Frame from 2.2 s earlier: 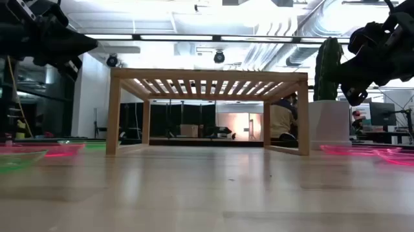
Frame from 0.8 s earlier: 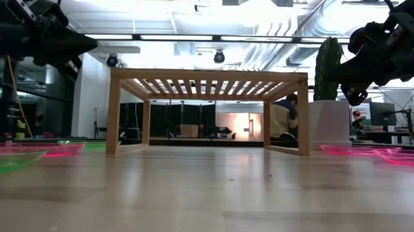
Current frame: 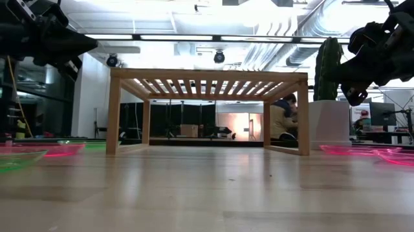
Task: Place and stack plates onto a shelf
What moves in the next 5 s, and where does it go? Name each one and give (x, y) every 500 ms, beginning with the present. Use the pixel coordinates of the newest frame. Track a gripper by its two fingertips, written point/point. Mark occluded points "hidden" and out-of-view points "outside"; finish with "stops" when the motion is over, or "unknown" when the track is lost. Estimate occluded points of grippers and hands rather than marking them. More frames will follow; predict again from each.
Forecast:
translucent pink plate: (411, 158) (411, 158) (411, 158) (411, 158) (411, 158) (411, 158) (411, 158) (411, 157) (411, 157) (400, 140) (396, 159)
robot's right gripper: (325, 78)/(325, 78) (325, 78)/(325, 78) (324, 76)/(324, 76) (329, 11)/(329, 11) (361, 5)/(361, 5) outside (397, 153)/outside (405, 170)/outside outside (389, 113)/(389, 113) (372, 78)/(372, 78)

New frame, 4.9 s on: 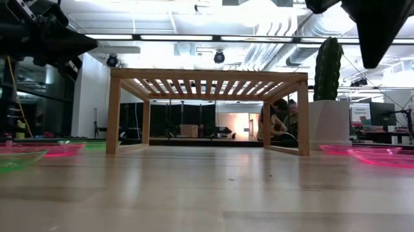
translucent pink plate: (396, 159) (396, 159) (396, 159) (396, 159) (395, 159) (389, 159) (383, 159) (382, 159) (382, 159) (379, 159) (372, 158)
robot's right gripper: (371, 71)/(371, 71) (364, 129)/(373, 128) (348, 151)/(366, 149) (355, 167)/(373, 163) (365, 162)/(366, 161) (359, 136)/(359, 136) (362, 71)/(362, 71) outside outside outside outside

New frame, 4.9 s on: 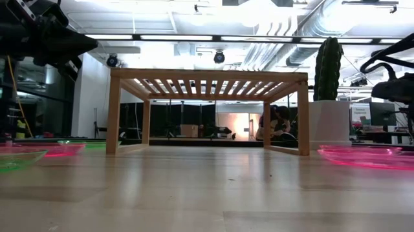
translucent pink plate: (375, 159) (360, 156) (355, 160) (355, 160) (355, 160) (355, 160) (355, 160) (355, 161) (352, 153) (338, 120) (280, 36)
robot's right gripper: outside (411, 148)/(411, 148) (397, 116)/(397, 116) (365, 129)/(378, 136) (354, 136)/(365, 142) (360, 124)/(368, 135) (354, 139)/(361, 151) (351, 149)/(358, 160) (357, 157)/(357, 158) (359, 119)/(359, 119) (298, 20)/(298, 20)

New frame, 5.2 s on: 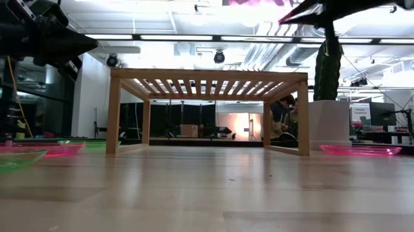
translucent pink plate: (257, 2) (250, 63) (246, 77) (245, 80) stops
robot's left gripper: (94, 43)/(94, 43) (94, 43)/(94, 43) (94, 42)/(94, 42) (94, 43)/(94, 43) (94, 42)/(94, 42) (94, 42)/(94, 42) outside (83, 10)/(88, 3) (78, 39)/(85, 36) (99, 79)/(105, 76) (88, 117)/(94, 115)
robot's right gripper: (279, 22)/(279, 22) (276, 60)/(276, 60) (277, 72)/(277, 72) (279, 75)/(280, 76) (280, 59)/(290, 68) outside outside outside outside outside outside

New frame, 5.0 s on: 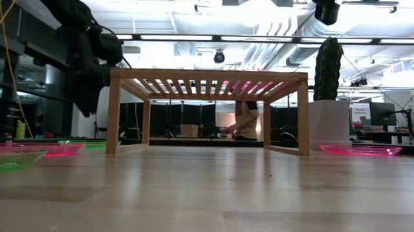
translucent green plate: (89, 144) (89, 144) (89, 144) (89, 144) (85, 140) (92, 128) (119, 84) (146, 41) (158, 52) (169, 63) (176, 70)
robot's left gripper: (88, 117)/(94, 115) (87, 133)/(92, 132) (92, 144)/(96, 145) (88, 149)/(92, 150) (90, 143)/(90, 143) (101, 115)/(101, 115) (112, 74)/(112, 74) (145, 25)/(145, 25) (159, 47)/(159, 47) (164, 60)/(164, 60) (165, 62)/(165, 62)
robot's right gripper: outside outside outside outside outside outside outside outside outside/(283, 1) outside/(278, 13) outside/(278, 12)

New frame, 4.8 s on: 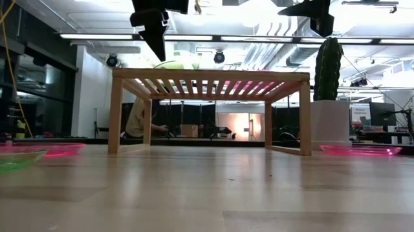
translucent green plate: (176, 69) (177, 73) (176, 78) stops
robot's left gripper: (164, 62)/(164, 62) (167, 62)/(167, 62) (165, 53)/(166, 54) outside outside outside outside outside outside stops
robot's right gripper: outside/(278, 12) outside/(278, 12) outside/(278, 12) outside outside outside outside/(322, 16) (381, 111)/(395, 111) (379, 134)/(381, 127) (378, 150)/(372, 142) (378, 153)/(377, 152)

